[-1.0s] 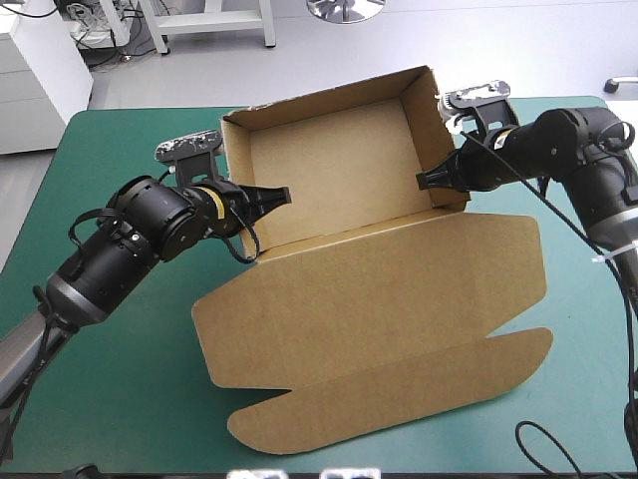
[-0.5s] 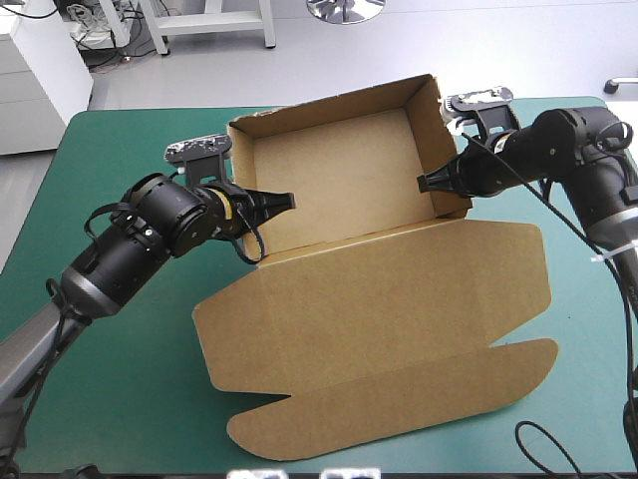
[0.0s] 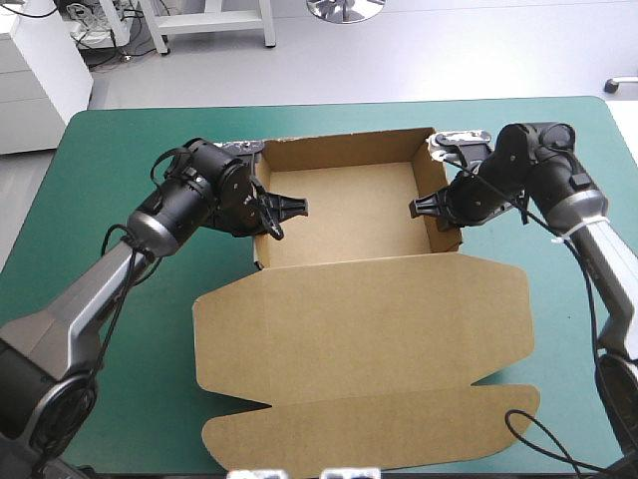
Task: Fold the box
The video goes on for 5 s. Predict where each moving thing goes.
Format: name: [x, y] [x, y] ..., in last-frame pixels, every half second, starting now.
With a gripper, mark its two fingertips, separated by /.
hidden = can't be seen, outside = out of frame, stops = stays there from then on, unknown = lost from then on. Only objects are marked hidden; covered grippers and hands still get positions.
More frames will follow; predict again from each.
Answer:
brown cardboard box: [360, 313] [355, 324] [353, 330] [353, 330] [355, 330] [355, 330] [356, 330] [357, 329] [357, 329] [356, 329] [389, 274]
left gripper: [258, 226]/[265, 226] [258, 243]/[265, 243] [258, 253]/[265, 253] [258, 255]/[266, 255] [244, 258]/[277, 258] [220, 251]/[259, 255] [194, 241]/[233, 251] [167, 243]/[202, 256] [140, 342]/[148, 349] [138, 363]/[145, 371] [138, 365]/[145, 373]
right gripper: [439, 228]/[446, 227] [429, 242]/[436, 241] [424, 250]/[431, 249] [422, 251]/[429, 250] [420, 251]/[427, 250] [414, 234]/[430, 231] [406, 214]/[433, 208] [399, 197]/[436, 187] [403, 232]/[443, 223] [414, 247]/[432, 243] [449, 192]/[456, 190]

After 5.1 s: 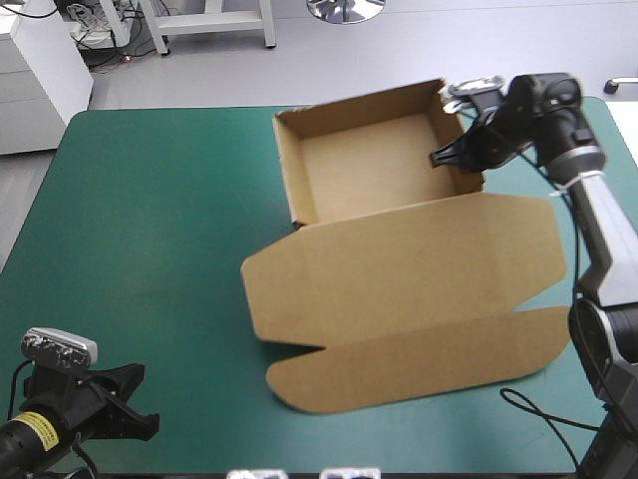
brown cardboard box: [403, 252] [527, 242] [529, 254] stops
right gripper: [461, 171]/[468, 169] [610, 183]/[618, 183] [599, 211]/[621, 214] [571, 199]/[618, 206] [542, 171]/[586, 174] [467, 202]/[474, 202] [481, 266]/[487, 261] [517, 317]/[524, 312] [545, 358]/[553, 354] [542, 362]/[550, 358] [539, 366]/[547, 362]

